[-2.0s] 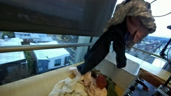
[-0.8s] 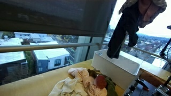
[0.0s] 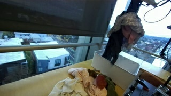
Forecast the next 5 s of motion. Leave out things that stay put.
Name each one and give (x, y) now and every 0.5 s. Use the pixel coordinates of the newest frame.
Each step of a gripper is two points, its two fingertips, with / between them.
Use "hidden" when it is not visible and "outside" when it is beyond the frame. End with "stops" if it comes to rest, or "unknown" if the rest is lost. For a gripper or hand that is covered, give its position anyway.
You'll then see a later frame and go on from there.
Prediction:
patterned garment with pink lining: (127, 30) (122, 46) (118, 57) (117, 63) (118, 65) stops
dark trousers: (114, 47) (112, 56) hidden hidden hidden hidden hidden hidden hidden hidden hidden
red and green plush toy: (104, 84) (104, 84) (104, 84) (104, 84) (104, 84) (104, 84) (105, 85) (105, 85) (107, 82) (113, 66) (119, 51)
gripper: (125, 26)/(125, 26) (121, 41)/(120, 41) (118, 53)/(116, 53) (116, 59)/(110, 59) (115, 43)/(107, 43) (105, 55)/(95, 58) (103, 72)/(94, 77) (104, 81)/(96, 85) (100, 79)/(97, 81) (105, 51)/(103, 51) (117, 42)/(115, 42)

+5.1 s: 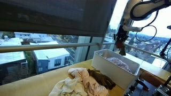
red and green plush toy: (121, 47) (117, 53) (113, 58) hidden hidden hidden hidden hidden hidden (113, 58) (113, 58)
pale pink cloth: (89, 82) (89, 82) (89, 82) (89, 82) (89, 82) (89, 83) (88, 83) (88, 84) (88, 83) (92, 76) (102, 54)
cream cloth: (68, 89) (68, 89) (68, 89) (68, 89) (68, 89) (68, 89) (68, 89) (67, 89) (69, 87) (77, 79) (92, 55)
gripper: (119, 45)/(116, 45) (120, 45)/(113, 45) (112, 50)/(102, 50) (101, 66)/(91, 69) (94, 76)/(83, 80) (91, 84)/(80, 90) (87, 92)/outside (84, 94)/(81, 95) (86, 83)/(86, 83) (91, 63)/(91, 63) (100, 31)/(100, 31)

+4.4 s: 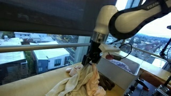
pale pink cloth: (90, 81) (100, 58) (110, 37) (126, 26) (126, 31) (123, 40) (123, 51) (123, 61) (124, 62) (124, 62) hidden
cream cloth: (74, 83) (89, 59) (104, 37) (119, 27) (118, 32) (115, 40) (115, 50) (112, 58) stops
brown plush animal: (102, 79) (104, 78) (105, 76) (101, 76) stops
gripper: (90, 68)/(90, 68) (97, 37)/(97, 37) (114, 11)/(114, 11) outside (132, 2)/(132, 2) (126, 21)/(126, 21) (126, 32)/(125, 31) (129, 30)/(122, 28) (116, 43)/(107, 41) (105, 71)/(94, 76) (104, 83)/(93, 90)

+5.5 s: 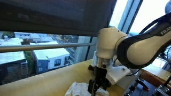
white cloth: (85, 91) (85, 91) (85, 91) (85, 91) (85, 92) (85, 91) (85, 90) (89, 78) (96, 65) (104, 55) (112, 47)
gripper: (104, 89)/outside (102, 95)/outside (98, 91)/outside (99, 91)/outside (99, 95)/outside outside (95, 94)/(93, 95) (97, 79)/(95, 80) (104, 49)/(103, 49) (118, 38)/(116, 38) (121, 40)/(119, 40)

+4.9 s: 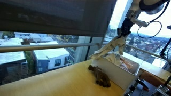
white cloth: (110, 48) (116, 46) (118, 52) (118, 55) (118, 57) stops
brown plush animal: (100, 77) (100, 77) (100, 77) (100, 77) (100, 77) (100, 77) (100, 77) (100, 77) (100, 77) (100, 77) (100, 71)
gripper: (120, 40)/(118, 40) (125, 38)/(124, 38) (124, 47)/(122, 47) (122, 54)/(120, 54) (126, 45)/(120, 45) (117, 46)/(109, 47) (108, 60)/(99, 64) (104, 67)/(96, 70) (102, 73)/(95, 78) (100, 76)/(96, 79) (97, 75)/(95, 76)

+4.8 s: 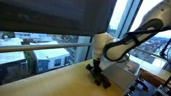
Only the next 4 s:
white cloth: (118, 57) (118, 57) (118, 57) (118, 58) (118, 60) (118, 63) stops
brown plush animal: (99, 77) (102, 63) (111, 48) (117, 47) (117, 56) (117, 60) (118, 59) stops
gripper: (98, 76)/(96, 77) (98, 67)/(97, 68) (111, 46)/(109, 46) (119, 44)/(117, 44) (115, 58)/(113, 59) (116, 64)/(112, 64) (124, 56)/(117, 55) (132, 47)/(125, 45) (133, 47)/(126, 45)

